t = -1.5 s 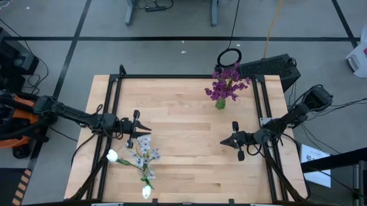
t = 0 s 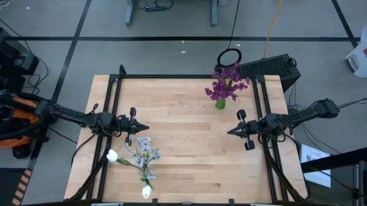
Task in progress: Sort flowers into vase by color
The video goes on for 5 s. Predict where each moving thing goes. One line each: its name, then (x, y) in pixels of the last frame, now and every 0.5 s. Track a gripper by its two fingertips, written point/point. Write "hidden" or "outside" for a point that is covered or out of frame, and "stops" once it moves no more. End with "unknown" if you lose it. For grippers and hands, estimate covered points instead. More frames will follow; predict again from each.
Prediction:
robot's left gripper: (149, 128)/(149, 128) (149, 128)/(149, 128) (149, 128)/(149, 128) (148, 127)/(148, 127) (147, 127)/(147, 127) (145, 128)/(145, 128) (144, 128)/(144, 128) (143, 123)/(143, 124) stops
robot's right gripper: (227, 133)/(227, 133) (227, 127)/(227, 127) (230, 126)/(230, 126) (231, 126)/(231, 126) (230, 124)/(230, 124) stops

